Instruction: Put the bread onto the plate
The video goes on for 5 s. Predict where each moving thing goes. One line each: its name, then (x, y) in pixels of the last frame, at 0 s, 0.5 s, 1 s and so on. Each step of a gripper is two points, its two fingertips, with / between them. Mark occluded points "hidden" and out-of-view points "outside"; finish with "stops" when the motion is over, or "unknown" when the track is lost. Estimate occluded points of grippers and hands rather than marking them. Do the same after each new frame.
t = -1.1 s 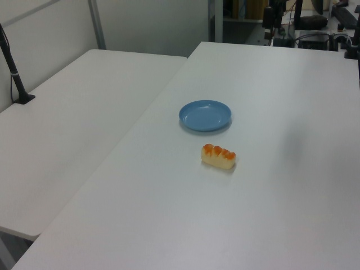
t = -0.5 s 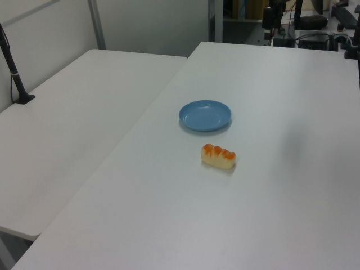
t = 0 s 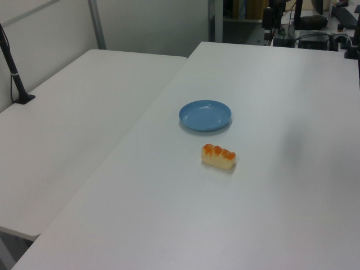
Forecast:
bread roll: (218, 156) (218, 156) (218, 156) (218, 156) (218, 156) (218, 156) (218, 156) (218, 156) (217, 140) (213, 111) (209, 107)
gripper: (276, 29)/(268, 40) (276, 34)/(268, 46) (276, 35)/(269, 47) (271, 41)/(267, 54) (246, 86)/(237, 100) (227, 125)/(217, 139) (219, 145)/(208, 159) (218, 149)/(210, 161) (216, 138)/(211, 145) (214, 98)/(208, 105) (208, 102)/(202, 108)

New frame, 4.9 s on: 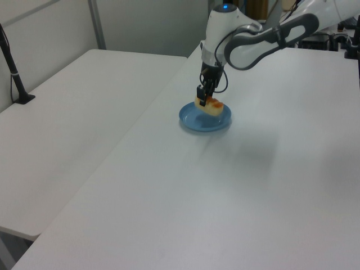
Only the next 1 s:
bread roll: (209, 106) (208, 114) (208, 114)
gripper: (209, 99)/(203, 105) (208, 106)/(199, 116) (218, 78)/(204, 87)

